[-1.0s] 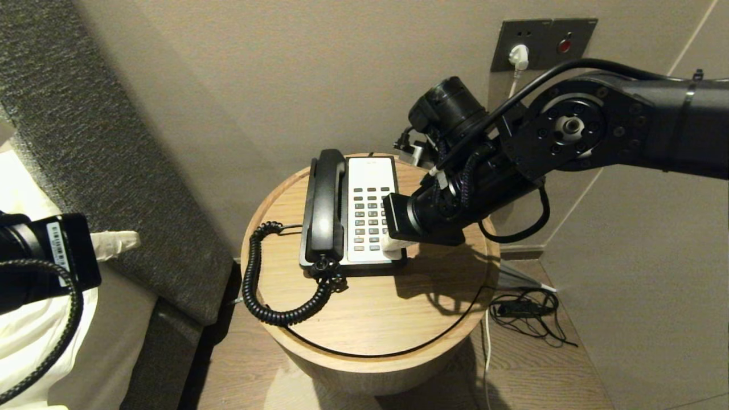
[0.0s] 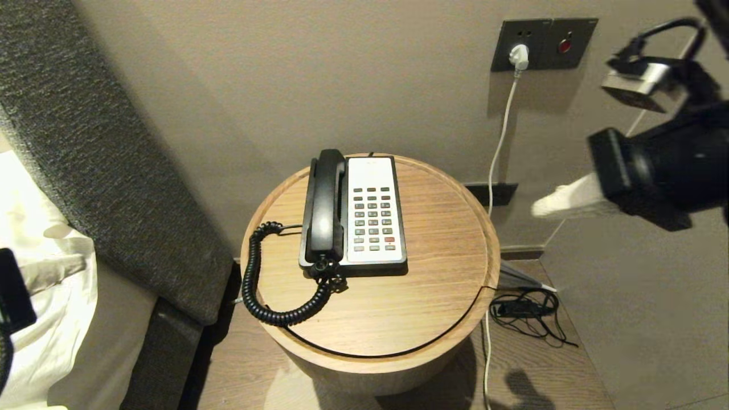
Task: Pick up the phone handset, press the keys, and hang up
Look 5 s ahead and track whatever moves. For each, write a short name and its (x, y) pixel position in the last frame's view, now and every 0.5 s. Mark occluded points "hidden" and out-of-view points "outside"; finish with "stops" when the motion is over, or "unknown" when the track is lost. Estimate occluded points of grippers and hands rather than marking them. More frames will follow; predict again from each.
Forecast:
robot's left gripper: (44, 255) outside outside outside outside outside outside outside outside outside outside
robot's right gripper: (554, 204) outside outside outside outside outside outside outside stops

